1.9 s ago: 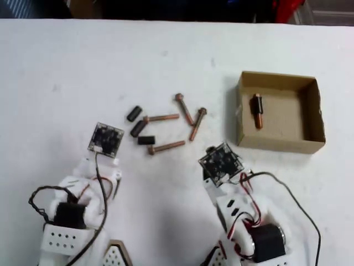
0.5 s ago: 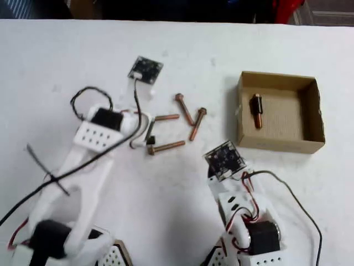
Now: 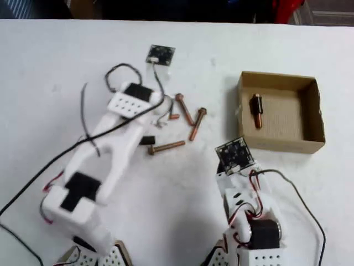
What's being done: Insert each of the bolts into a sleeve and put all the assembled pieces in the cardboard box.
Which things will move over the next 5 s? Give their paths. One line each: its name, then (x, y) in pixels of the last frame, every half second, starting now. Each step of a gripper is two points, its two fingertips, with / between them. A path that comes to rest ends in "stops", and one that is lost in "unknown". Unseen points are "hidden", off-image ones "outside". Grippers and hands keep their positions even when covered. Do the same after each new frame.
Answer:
copper bolt: (185, 109) (185, 109) (185, 109) (185, 109) (185, 109) (185, 109) (185, 109) (180, 104) (173, 96) (160, 88) (147, 88)
left gripper: (156, 107)/(161, 108) (172, 101)/(179, 100) (176, 103)/(184, 101) (176, 101)/(185, 99) (176, 101)/(186, 99) (176, 102)/(189, 99) (178, 104)/(185, 101) (176, 97)/(182, 96) (170, 87)/(176, 87) (158, 78)/(165, 79) (145, 77)/(151, 79)
right gripper: (222, 158)/(231, 155) (221, 158)/(230, 155) (221, 157)/(230, 154) (221, 157)/(230, 154) (221, 157)/(230, 154) (221, 157)/(230, 154) (221, 157)/(230, 154) (221, 157)/(230, 154) (220, 157)/(229, 154) (218, 157)/(226, 154) (211, 158)/(220, 154)

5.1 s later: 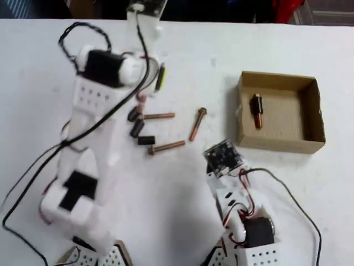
copper bolt: (144, 88) (128, 106) (137, 109) (158, 103) (170, 107) (169, 113) (170, 115) (170, 117) (172, 120) (173, 127) (177, 136)
left gripper: (142, 77)/(149, 79) (126, 98)/(133, 99) (134, 102)/(142, 104) (155, 95)/(164, 98) (166, 99)/(176, 102) (165, 105)/(175, 107) (163, 108)/(174, 109) (162, 110)/(173, 110) (164, 113)/(174, 114) (165, 119)/(175, 120) (165, 121)/(182, 125)
right gripper: (210, 158)/(218, 154) (183, 148)/(194, 141) (170, 141)/(182, 133) (171, 138)/(183, 130) (174, 136)/(186, 129) (171, 138)/(183, 130) stops

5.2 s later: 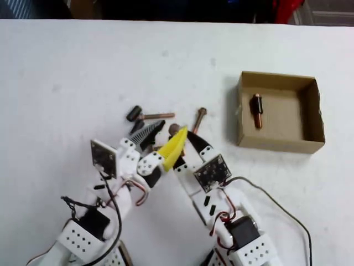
copper bolt: (179, 140) (194, 134) (222, 131) (238, 134) hidden hidden (270, 111) hidden hidden hidden (250, 112)
black sleeve: (178, 138) (194, 133) (222, 129) (238, 133) hidden hidden hidden hidden hidden hidden (249, 106)
left gripper: (164, 121)/(186, 127) (134, 112)/(152, 113) (113, 126)/(120, 125) (107, 137)/(111, 137) (103, 146)/(107, 147) (102, 154)/(107, 155) (105, 158)/(110, 159) (101, 159)/(106, 160) (95, 157)/(100, 157) (88, 157)/(93, 158) (76, 164)/(81, 164)
right gripper: (171, 139)/(184, 131) (187, 131)/(199, 126) (214, 127)/(228, 123) (239, 126)/(251, 124) (259, 115)/(270, 115) (269, 108)/(279, 109) (267, 107)/(276, 108) (265, 106)/(277, 108) (247, 98)/(260, 96) (213, 98)/(223, 91) (169, 119)/(175, 108)

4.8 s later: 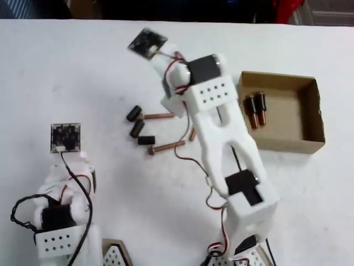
black sleeve: (146, 140) (146, 140) (146, 140) hidden hidden (146, 137) hidden hidden hidden (235, 145) (226, 148)
left gripper: (81, 161)/(86, 161) (70, 169)/(75, 168) (53, 178)/(58, 177) (52, 180)/(56, 178) (51, 180)/(56, 178) (51, 180)/(56, 178) (60, 177)/(64, 176) (70, 172)/(75, 172) (81, 168)/(86, 168) (90, 167)/(95, 168) (102, 154)/(106, 156)
right gripper: (180, 108)/(188, 98) (153, 136)/(156, 122) (144, 144)/(146, 131) (145, 145)/(146, 135) (145, 143)/(146, 134) (145, 142)/(146, 133) (166, 140)/(169, 131) (192, 137)/(197, 129) (218, 135)/(226, 127) (229, 147)/(238, 139) (221, 151)/(232, 143)

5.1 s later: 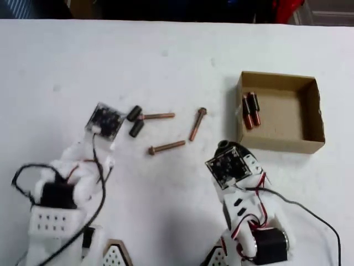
black sleeve: (224, 149) (233, 141) (238, 139) (243, 137) (246, 136) (246, 136) (246, 136) (246, 136) (245, 137) (244, 137) (230, 138)
copper bolt: (198, 124) (198, 124) (198, 124) (198, 124) (199, 125) (202, 126) (204, 128) (205, 129) hidden hidden hidden
left gripper: (104, 151)/(108, 153) (136, 128)/(141, 131) (159, 123)/(165, 126) (182, 118)/(190, 121) (196, 114)/(206, 118) (198, 114)/(209, 117) (202, 118)/(214, 122) (206, 121)/(216, 128) (204, 118)/(211, 124) (199, 113)/(205, 117) (187, 89)/(193, 92)
right gripper: (218, 151)/(230, 144) (227, 140)/(240, 137) (231, 138)/(244, 135) (236, 136)/(249, 134) (239, 134)/(252, 133) (239, 134)/(252, 133) (239, 134)/(252, 133) (239, 134)/(252, 133) (238, 135)/(251, 133) (236, 136)/(250, 134) (223, 137)/(236, 134)

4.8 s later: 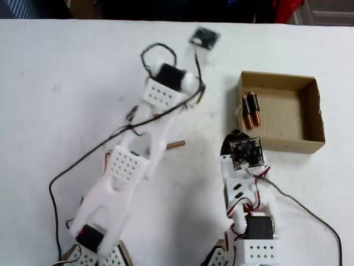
black sleeve: (236, 137) (218, 140) (203, 144) (185, 138) (182, 137) stops
copper bolt: hidden hidden (172, 70) (152, 94) (160, 99) (172, 101) (179, 102) (179, 105) (179, 109) (179, 114) (180, 119)
left gripper: (188, 96)/(194, 99) (184, 75)/(190, 79) (170, 71)/(177, 74) (148, 94)/(156, 97) (156, 99)/(164, 102) (169, 100)/(177, 103) (175, 99)/(184, 103) (175, 103)/(185, 106) (175, 107)/(185, 109) (175, 112)/(185, 114) (175, 116)/(185, 119)
right gripper: (229, 136)/(242, 134) (210, 139)/(223, 135) (196, 143)/(208, 138) (178, 137)/(190, 131) (174, 137)/(187, 130) stops

